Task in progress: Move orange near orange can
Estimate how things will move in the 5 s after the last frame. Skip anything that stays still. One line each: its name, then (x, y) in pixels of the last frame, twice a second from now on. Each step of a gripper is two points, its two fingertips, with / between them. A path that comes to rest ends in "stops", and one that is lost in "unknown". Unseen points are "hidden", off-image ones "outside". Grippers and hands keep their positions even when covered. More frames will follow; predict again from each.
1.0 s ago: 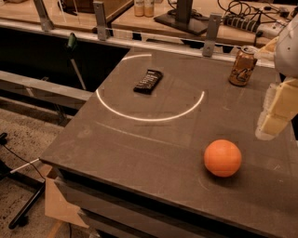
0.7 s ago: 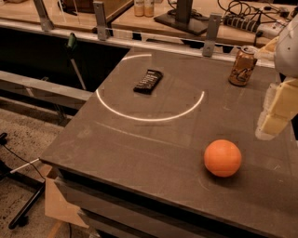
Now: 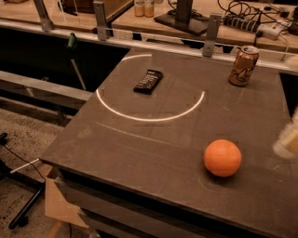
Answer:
robot gripper: (279, 151)/(286, 62) outside outside outside outside outside outside outside outside (246, 214)/(282, 134) (237, 207)/(270, 133)

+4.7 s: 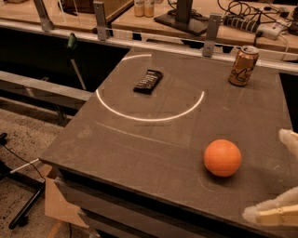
orange fruit: (223, 158) (223, 158) (223, 158) (224, 153) (227, 139) (231, 125) (242, 102) (254, 91) (259, 85) (260, 82) (258, 83)
robot gripper: (246, 214)/(282, 134) (232, 203)/(265, 133) (219, 192)/(247, 132) (211, 177)/(236, 128) (214, 158)/(237, 118) (217, 138)/(239, 107) (226, 111)/(250, 85) (238, 99)/(263, 75) (244, 92)/(269, 70) (245, 88)/(270, 69) (244, 87)/(267, 71)

